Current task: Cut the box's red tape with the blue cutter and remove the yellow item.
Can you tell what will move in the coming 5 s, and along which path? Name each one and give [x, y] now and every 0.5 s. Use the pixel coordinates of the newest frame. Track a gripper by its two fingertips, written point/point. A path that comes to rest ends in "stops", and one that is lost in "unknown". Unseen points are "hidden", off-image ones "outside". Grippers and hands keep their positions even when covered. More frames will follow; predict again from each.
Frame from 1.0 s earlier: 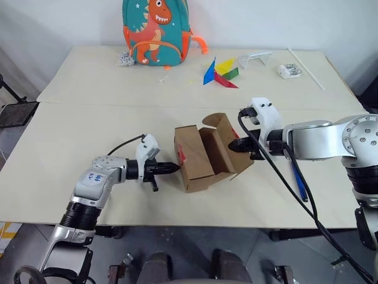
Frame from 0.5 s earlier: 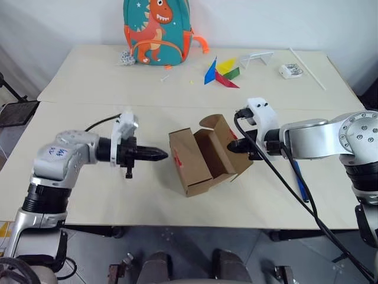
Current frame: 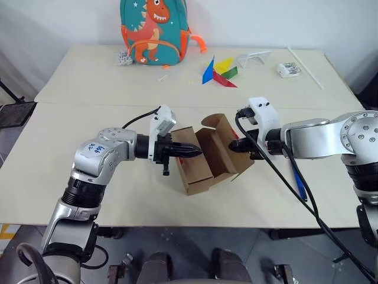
brown cardboard box: [209, 154] [213, 153] [216, 149] [217, 149] [219, 153] [221, 154] [224, 152] [227, 151] stops
yellow plush toy: hidden hidden [190, 157] [192, 159] [196, 159] [195, 162] stops
left gripper: [203, 152]/[201, 151] [192, 154]/[190, 153] [184, 154]/[182, 153] [177, 164]/[176, 162] [180, 160]/[179, 159] [161, 162]/[158, 156] [137, 167]/[132, 154] [124, 169]/[117, 150] [155, 164]/[150, 142] [203, 165]/[198, 146] [194, 172]/[192, 150]
right gripper: [228, 146]/[230, 147] [236, 146]/[238, 147] [242, 139]/[244, 141] [243, 142]/[245, 144] [245, 151]/[247, 153] [257, 154]/[262, 147] [272, 157]/[281, 138] [283, 165]/[294, 135] [276, 190]/[285, 151] [266, 194]/[272, 154] [265, 200]/[270, 161]

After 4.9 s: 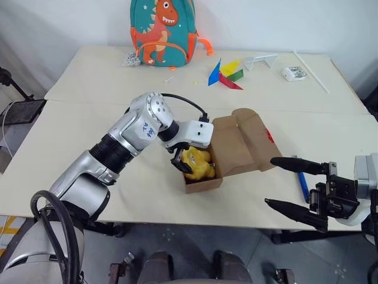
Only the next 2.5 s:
yellow plush toy: [197, 163] [199, 166] [223, 151] [106, 125] [97, 156] [94, 156]
left gripper: [193, 173]/[190, 149] [198, 167]/[200, 157] [217, 150]/[216, 143] [105, 131]/[100, 126] [102, 159]/[90, 153] [91, 182]/[77, 163]
right gripper: [265, 200]/[270, 161] [265, 202]/[269, 163] [266, 195]/[273, 159] [246, 185]/[252, 146] [226, 188]/[230, 151] [247, 190]/[252, 156]

